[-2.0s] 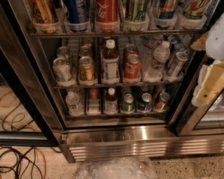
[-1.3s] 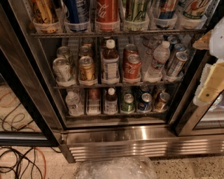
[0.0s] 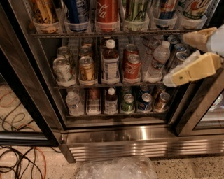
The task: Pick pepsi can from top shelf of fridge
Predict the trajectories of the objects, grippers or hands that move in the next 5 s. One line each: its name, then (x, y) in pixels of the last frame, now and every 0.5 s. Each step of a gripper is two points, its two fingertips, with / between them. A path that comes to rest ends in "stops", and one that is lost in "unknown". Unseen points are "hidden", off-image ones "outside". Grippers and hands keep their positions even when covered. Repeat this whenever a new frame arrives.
robot gripper with yellow fingers: (165, 82)/(183, 37) (146, 73)/(172, 28) (143, 72)/(171, 29) (132, 70)/(166, 30) (123, 69)/(163, 36) (122, 69)/(165, 43) (123, 67)/(170, 46) (124, 70)/(172, 48) (126, 76)/(175, 54) (117, 81)/(169, 55) (88, 83)/(143, 45)

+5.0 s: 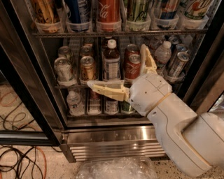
robot gripper with yellow fingers: (88, 83)/(143, 45) (85, 82)/(142, 45) (81, 80)/(140, 45) (74, 77)/(135, 44) (59, 71)/(124, 41) (48, 70)/(113, 37) (48, 69)/(113, 38) (44, 65)/(108, 33) (41, 60)/(103, 29) (42, 51)/(103, 20) (45, 45)/(107, 16)

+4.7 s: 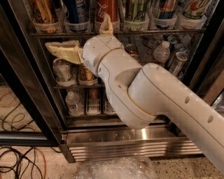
robot gripper with yellow fingers: (46, 44)/(107, 15) (45, 45)/(107, 16) (45, 44)/(107, 17) (45, 42)/(108, 18) (44, 38)/(108, 17) (45, 34)/(108, 17) (48, 32)/(108, 17) (46, 34)/(107, 18) (46, 35)/(106, 19) (47, 33)/(105, 18) (49, 32)/(103, 18)

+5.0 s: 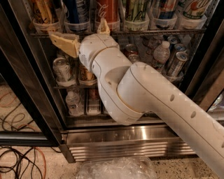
robot gripper with yellow fingers: (49, 32)/(103, 18) (53, 30)/(99, 18) (57, 28)/(95, 19) (56, 29)/(97, 18) (57, 27)/(94, 17) (57, 22)/(92, 13) (56, 17)/(90, 8) (55, 13)/(89, 5) (54, 9)/(89, 2) (55, 7)/(89, 1) (58, 5)/(88, 0)

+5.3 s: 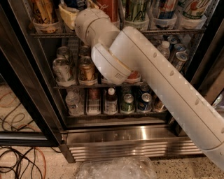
blue Pepsi can: (77, 13) (76, 12) (76, 12) (75, 9) (74, 7) (73, 4) (74, 4) (75, 6) (76, 10) (79, 20) (88, 36)
robot gripper with yellow fingers: (60, 4)/(87, 0) (60, 4)/(87, 0) (61, 3)/(86, 0) (59, 2)/(86, 0) (58, 1)/(85, 0) (56, 0)/(85, 0) (56, 0)/(86, 0) (57, 3)/(88, 0) (58, 10)/(90, 0) (63, 27)/(93, 15) (73, 44)/(102, 30)

